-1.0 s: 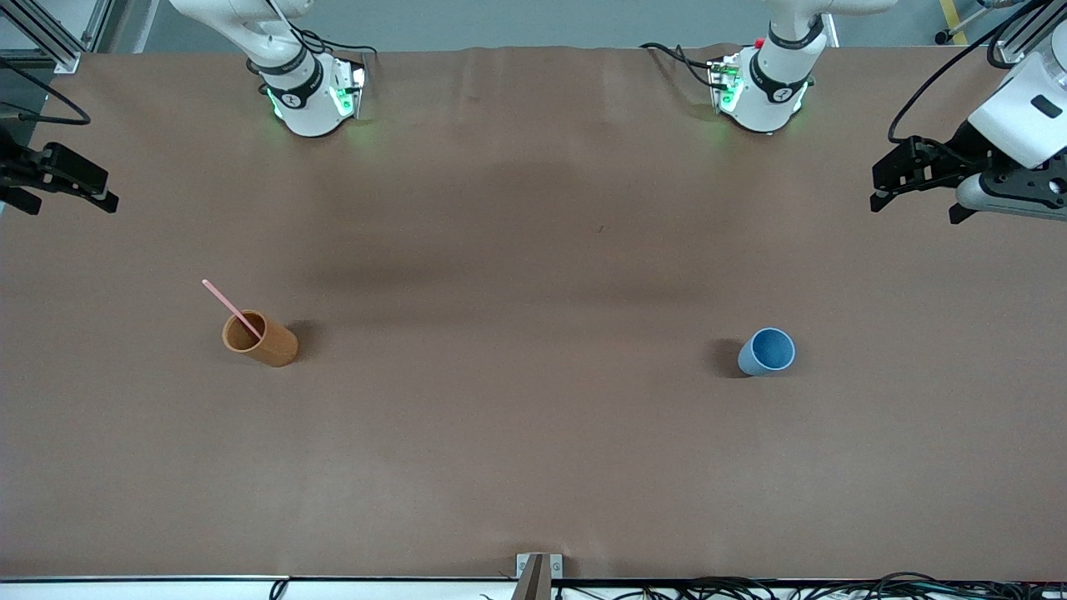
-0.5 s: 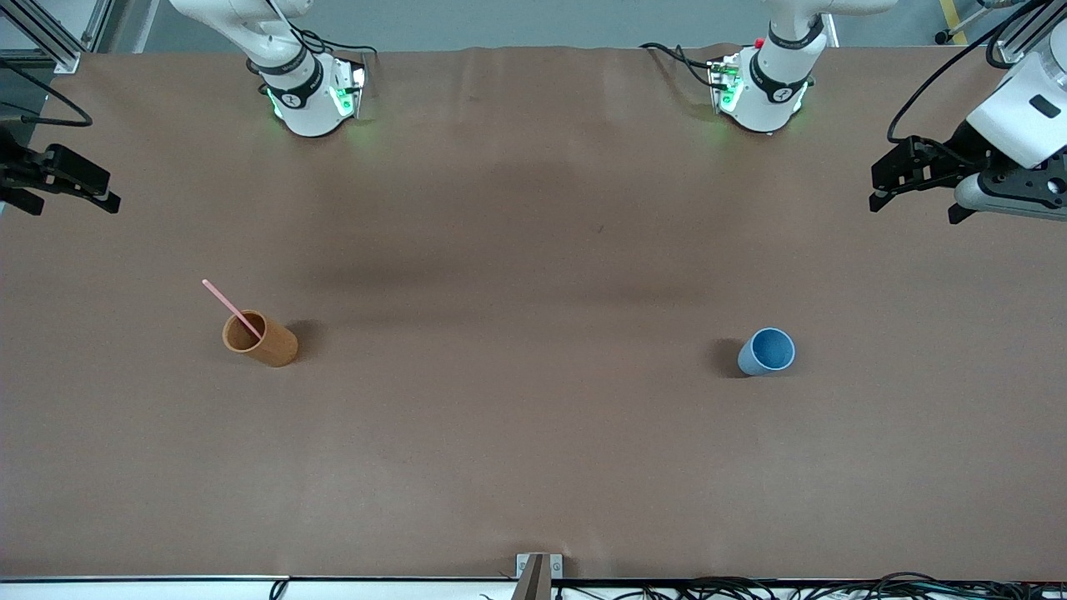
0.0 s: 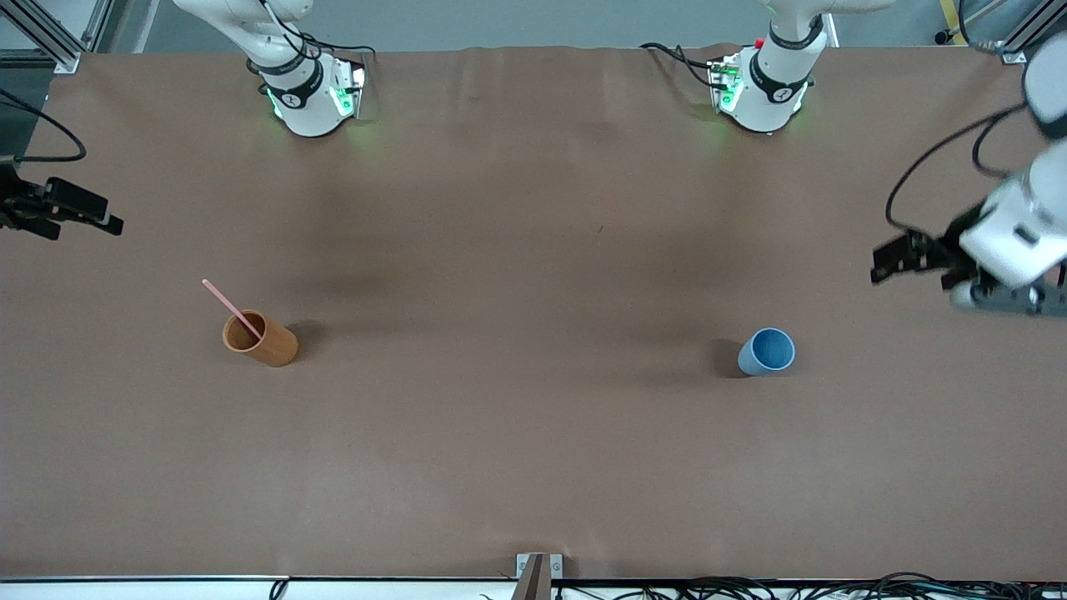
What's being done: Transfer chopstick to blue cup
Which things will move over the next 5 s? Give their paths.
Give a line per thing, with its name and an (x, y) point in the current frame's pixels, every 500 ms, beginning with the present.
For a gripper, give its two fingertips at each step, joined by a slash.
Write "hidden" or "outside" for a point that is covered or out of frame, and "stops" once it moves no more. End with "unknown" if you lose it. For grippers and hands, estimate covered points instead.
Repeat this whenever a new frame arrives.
pink chopstick: (240, 317) (240, 317) (240, 317) (240, 317) (240, 317) (240, 317) (237, 319) (222, 318) (235, 302) (296, 284) (414, 262)
blue cup: (767, 352) (767, 352) (767, 352) (753, 348) (683, 331) (613, 314) (573, 305) stops
robot's left gripper: (874, 279)/(938, 286) (789, 363)/(837, 366) (767, 356)/(808, 359) (776, 357)/(785, 358) (759, 365)/(762, 366) (628, 317)/(630, 317) (584, 300)/(587, 300) (576, 306)/(601, 301) (678, 326)/(732, 321) (822, 269)/(890, 280) (873, 215)/(949, 226)
robot's right gripper: (60, 233)/(119, 229) (115, 263)/(149, 258) (168, 279)/(187, 276) (190, 286)/(203, 284) (202, 285)/(213, 283) (205, 285)/(212, 285) (202, 288)/(205, 288) (177, 284)/(180, 284) (158, 265)/(162, 264) (259, 237)/(265, 237) (395, 200)/(400, 201)

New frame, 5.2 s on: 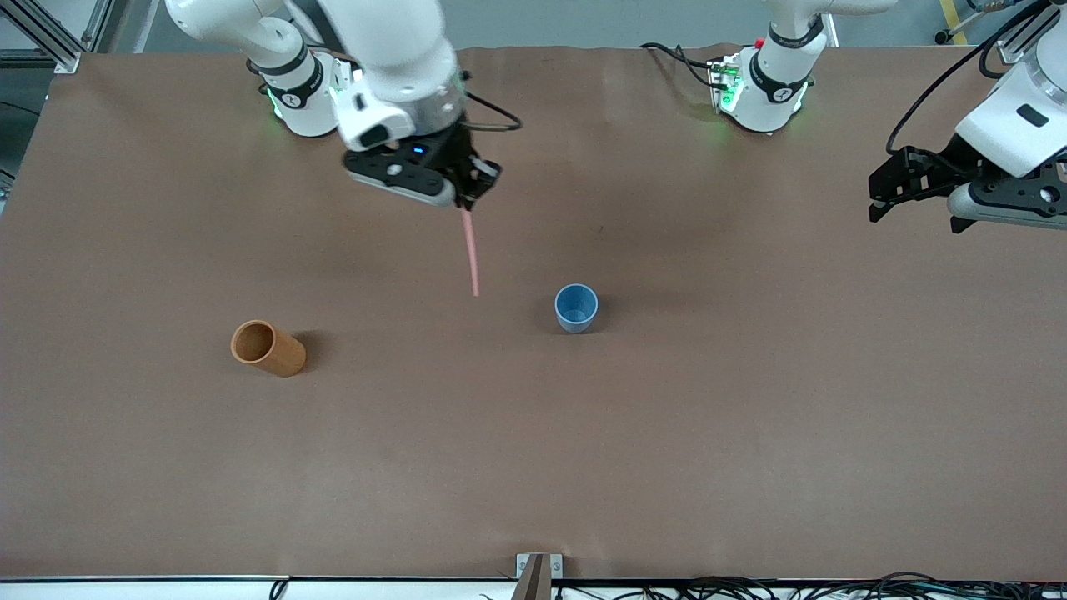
pink chopstick: (472, 252) (542, 270) (569, 269) (580, 267) (581, 276) stops
robot's right gripper: (462, 204)/(468, 205) (549, 230)/(554, 232) (575, 220)/(580, 222) (585, 221)/(590, 222) (569, 227)/(601, 236) (424, 242)/(478, 257) (235, 223)/(294, 232) (88, 200)/(154, 205) outside/(71, 180) (4, 195)/(81, 201) (8, 187)/(86, 193)

